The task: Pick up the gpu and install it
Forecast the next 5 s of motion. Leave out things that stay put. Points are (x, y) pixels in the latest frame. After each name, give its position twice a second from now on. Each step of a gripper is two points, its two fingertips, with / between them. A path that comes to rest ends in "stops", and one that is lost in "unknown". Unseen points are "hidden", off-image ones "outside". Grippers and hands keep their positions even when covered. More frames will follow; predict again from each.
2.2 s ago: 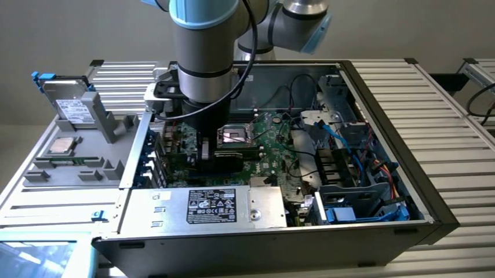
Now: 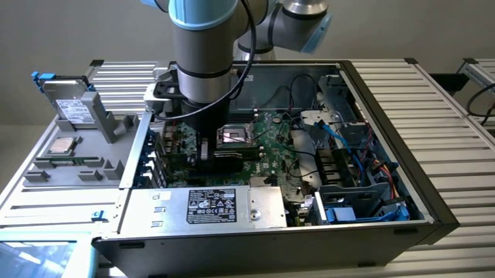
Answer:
gripper: (209, 162)/(208, 169) (209, 162)/(208, 169) (209, 162)/(208, 170) (209, 162)/(208, 170) (209, 162)/(208, 170) (209, 162)/(208, 170) (209, 162)/(208, 170) (210, 159)/(209, 172) (209, 152)/(208, 165) (207, 145)/(206, 158) (207, 138)/(206, 151)

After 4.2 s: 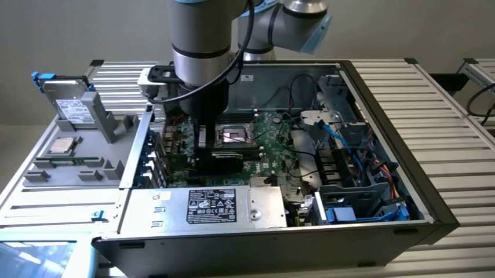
gripper: (208, 149)/(207, 162) (207, 141)/(206, 155) (207, 138)/(206, 151) (207, 138)/(206, 151) (207, 138)/(206, 151) (206, 141)/(206, 148) (204, 145)/(204, 146) (200, 148)/(200, 148) (199, 149)/(199, 150) (199, 151)/(199, 152) (200, 154)/(199, 154)

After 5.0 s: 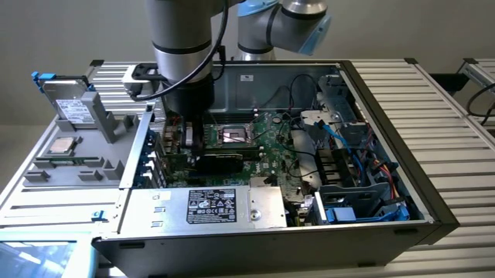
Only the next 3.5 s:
gripper: (200, 154)/(199, 154) (200, 156)/(200, 157) (200, 150)/(199, 151) (208, 147)/(208, 148) (214, 147)/(214, 148) (215, 150)/(215, 151) (216, 153)/(216, 154) (216, 155)/(216, 155)

